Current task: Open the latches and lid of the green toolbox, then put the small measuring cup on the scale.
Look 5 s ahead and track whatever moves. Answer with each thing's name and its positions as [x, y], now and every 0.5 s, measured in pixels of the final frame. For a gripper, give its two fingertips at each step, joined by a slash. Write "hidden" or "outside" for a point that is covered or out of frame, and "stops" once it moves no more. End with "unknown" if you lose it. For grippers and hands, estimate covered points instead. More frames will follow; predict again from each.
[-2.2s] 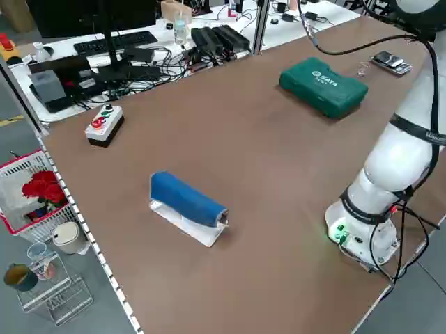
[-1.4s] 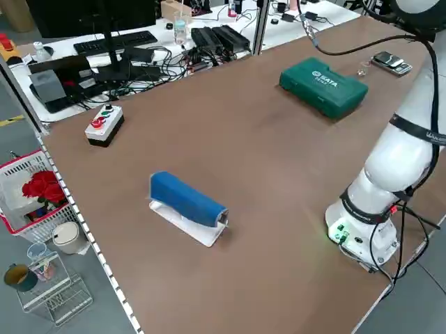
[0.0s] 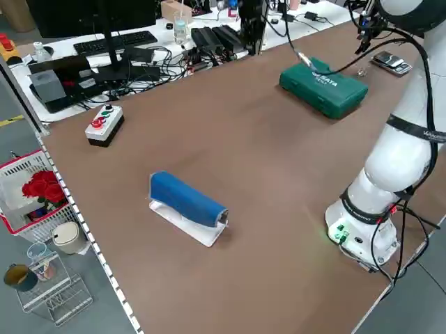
left gripper: [251, 55]/[254, 54] [261, 65]/[264, 65] [269, 72]/[272, 71] [277, 77]/[280, 76] stops
right gripper: [355, 54]/[359, 54] [347, 68]/[351, 69] [343, 73]/[346, 74] [339, 75]/[343, 77] [338, 75]/[342, 76] [337, 73]/[340, 75] [335, 71]/[339, 72] [334, 68]/[338, 69] [335, 63]/[338, 64] [336, 57]/[339, 58] [337, 52]/[340, 53]

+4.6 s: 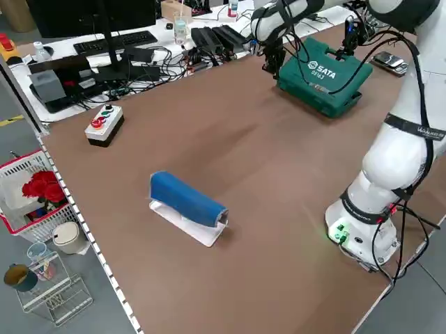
green toolbox: [323, 79] [323, 78] [322, 77] [321, 79] [320, 81] [318, 85] [317, 87] [316, 89] [316, 90] stops
left gripper: [275, 79]/[279, 78] [278, 80]/[282, 79] [282, 80]/[285, 79] [285, 81]/[289, 79] [288, 81]/[291, 80] [288, 82]/[292, 81] [287, 83]/[291, 82] [285, 84]/[288, 83] [282, 86]/[285, 84] [279, 87]/[282, 86] [275, 89]/[278, 88]
right gripper: [336, 56]/[339, 57] [337, 50]/[340, 52] [338, 45]/[341, 47] [339, 44]/[342, 45] [340, 45]/[343, 46] [339, 43]/[342, 45] [338, 42]/[341, 44] outside outside outside outside

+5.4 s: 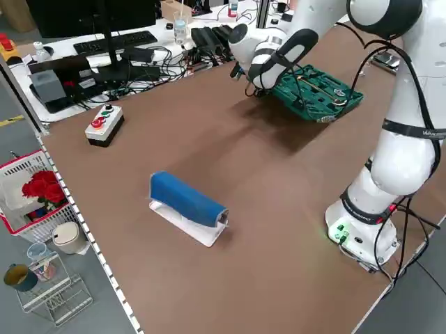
green toolbox: [311, 93] [309, 95] [307, 98] [305, 100] stops
left gripper: [272, 91]/[275, 90] [267, 97]/[271, 95] [263, 102]/[266, 101] [259, 106]/[263, 105] [258, 108]/[261, 106] [252, 104]/[255, 103] [244, 80]/[252, 76] [239, 57]/[249, 51] [242, 37]/[249, 33] [245, 18]/[249, 16] [246, 12]/[249, 12]

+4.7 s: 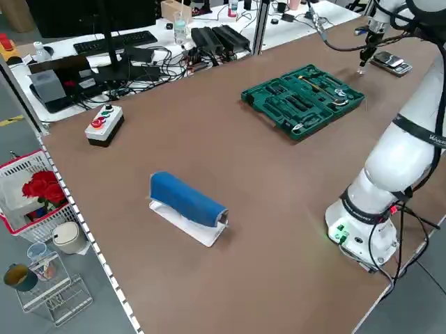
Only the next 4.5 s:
small clear measuring cup: [362, 68] [370, 60] [377, 51] [382, 52] [387, 52] [390, 53] stops
left gripper: [246, 10]/[249, 9] [245, 14]/[249, 13] [245, 18]/[248, 17] [244, 19]/[248, 18] [244, 20]/[247, 20] [243, 21]/[246, 21] [242, 23]/[246, 22] [241, 24]/[244, 23] [241, 23]/[244, 22] [242, 19]/[246, 19]
right gripper: [360, 66]/[364, 67] [368, 57]/[372, 58] [375, 48]/[379, 49] [380, 49]/[384, 50] [386, 50]/[390, 50] [389, 50]/[393, 51] [389, 50]/[393, 51] [388, 51]/[393, 51] [389, 46]/[395, 47] [392, 34]/[401, 36]

